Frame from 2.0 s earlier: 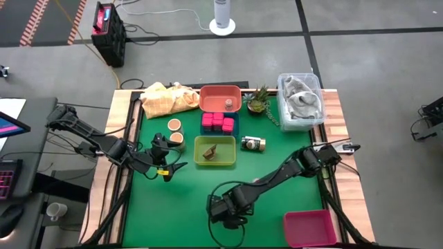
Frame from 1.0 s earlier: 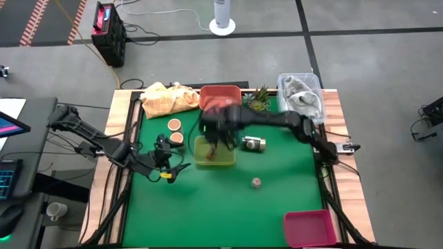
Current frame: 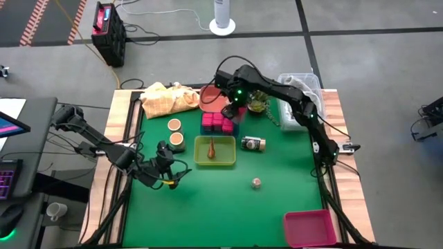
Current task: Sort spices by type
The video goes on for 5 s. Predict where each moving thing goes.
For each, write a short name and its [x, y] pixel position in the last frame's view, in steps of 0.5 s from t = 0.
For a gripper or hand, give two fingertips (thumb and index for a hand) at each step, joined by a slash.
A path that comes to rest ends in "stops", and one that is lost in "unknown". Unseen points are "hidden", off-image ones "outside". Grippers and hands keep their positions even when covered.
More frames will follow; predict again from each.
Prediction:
pink spice container: [239, 113] [241, 118] [243, 117] [246, 116] [242, 120] [239, 124] [236, 123] [234, 120] stops
pink spice container: [208, 122] [208, 122] [208, 122] [208, 122] [206, 122] [205, 122] [203, 123] [201, 124] stops
pink spice container: [218, 121] [218, 121] [218, 121] [218, 121] [216, 121] [215, 120] [213, 121] [211, 122] stops
pink spice container: [228, 126] [228, 126] [228, 126] [228, 126] [226, 126] [223, 127] [222, 125] stops
robot's right gripper: [234, 115]/[241, 109] [237, 118]/[244, 113] [239, 115]/[246, 110] [241, 118]/[248, 113] [238, 126]/[245, 120] [233, 127]/[240, 122] [233, 121]/[242, 118] [230, 118]/[239, 117] [228, 117]/[237, 116] [226, 123]/[239, 120] [224, 120]/[238, 117]

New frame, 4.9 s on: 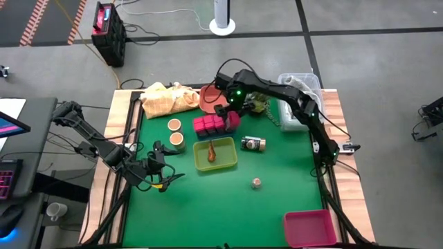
pink spice container: [233, 120] [233, 120] [233, 121] [228, 125] stops
robot's right gripper: [223, 121]/[238, 118] [222, 120]/[236, 115] [220, 123]/[234, 117] [217, 127]/[229, 121] [214, 125]/[226, 117] [229, 153]/[233, 136] [246, 182]/[246, 164] [260, 179]/[260, 162] [256, 180]/[256, 163] [260, 180]/[260, 163] [266, 183]/[266, 167]

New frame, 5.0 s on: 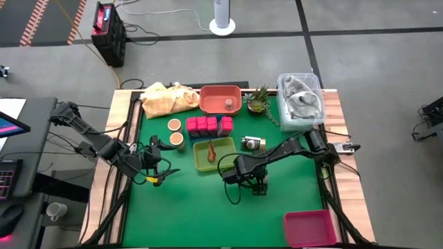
hand on the right: outside outside outside outside outside outside [232, 245]/[227, 227] [234, 234]/[226, 214] [229, 240]/[221, 221] [225, 245]/[217, 227] [226, 246]/[217, 229]
robot's left gripper: [177, 149]/[180, 169] [178, 149]/[180, 169] [178, 149]/[181, 169] [178, 149]/[181, 169] [178, 146]/[181, 166] [176, 140]/[182, 159] stops
robot's right gripper: [266, 183]/[266, 167] [265, 183]/[265, 166] [264, 177]/[264, 168] [264, 174]/[264, 165] [237, 156]/[237, 146] [226, 105]/[223, 97] [232, 91]/[225, 87] [233, 88]/[226, 85] [232, 94]/[224, 92] [226, 98]/[219, 95] [227, 103]/[218, 98]

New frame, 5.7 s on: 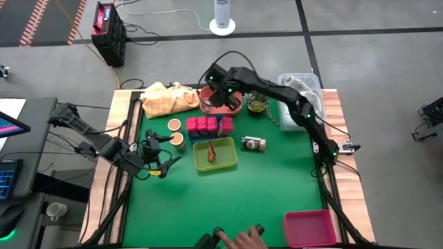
hand on the right: [227, 248]/[218, 233] [230, 248]/[222, 232] [233, 248]/[226, 231] [238, 248]/[232, 231] [243, 248]/[239, 231] [248, 248]/[246, 232] outside outside outside outside outside
robot's left gripper: [175, 138]/[182, 156] [175, 134]/[183, 151] [172, 127]/[180, 143] [176, 121]/[185, 137] [181, 110]/[191, 125] [190, 98]/[199, 110] [204, 91]/[210, 104] [210, 88]/[212, 100] [211, 94]/[209, 103] [211, 98]/[210, 105] [207, 99]/[208, 106]
robot's right gripper: [220, 101]/[212, 92] [218, 114]/[212, 106] [214, 99]/[212, 92] [206, 101]/[206, 91] [207, 95]/[210, 85] [217, 89]/[220, 79] [226, 93]/[229, 84] [231, 99]/[234, 90] [230, 103]/[232, 94] [227, 111]/[229, 101] [229, 113]/[230, 104]

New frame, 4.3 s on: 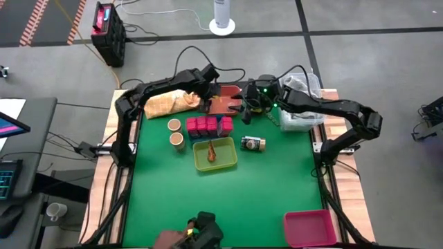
hand on the left: [187, 241]/[192, 223] [189, 239]/[195, 221] [191, 237]/[198, 219] [193, 234]/[200, 217] [195, 234]/[204, 216] [194, 234]/[203, 217] [194, 234]/[203, 218] [193, 233]/[203, 218] [193, 232]/[201, 216] [194, 231]/[200, 214] [194, 230]/[199, 213]
robot's right gripper: [228, 107]/[230, 98] [229, 113]/[230, 104] [229, 113]/[230, 103] [228, 115]/[230, 105] [228, 116]/[230, 106] [228, 117]/[229, 107] [228, 117]/[229, 107] [230, 116]/[231, 107] [233, 113]/[235, 104] [244, 109]/[246, 99] [243, 108]/[246, 98]

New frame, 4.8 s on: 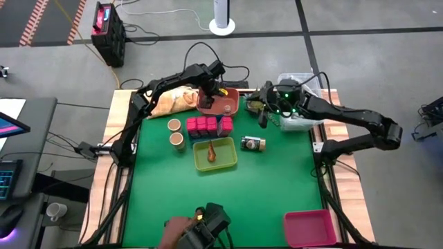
small clear spice jar: hidden hidden hidden hidden hidden [231, 91] [230, 94] [228, 96] [227, 100] [226, 104] [226, 104]
hand on the left: [194, 230]/[199, 212] [193, 230]/[198, 213] [192, 231]/[196, 215] [192, 232]/[196, 215] [192, 232]/[196, 216] [190, 240]/[192, 225] outside outside outside [187, 248]/[188, 238] [187, 248]/[188, 238]
robot's left gripper: [215, 94]/[213, 102] [212, 93]/[211, 101] [213, 96]/[213, 104] [211, 98]/[210, 105] [211, 96]/[211, 102] [231, 91]/[231, 97] [237, 98]/[235, 104] [233, 97]/[231, 103] [228, 99]/[225, 105] [230, 106]/[226, 112] [230, 105]/[226, 111]
robot's right gripper: [244, 109]/[246, 99] [242, 110]/[244, 100] [242, 111]/[244, 101] [241, 112]/[243, 102] [241, 112]/[243, 102] [242, 112]/[244, 100] [241, 108]/[243, 97] [235, 107]/[235, 97] [232, 105]/[229, 95] [229, 107]/[226, 98] [227, 114]/[223, 105]

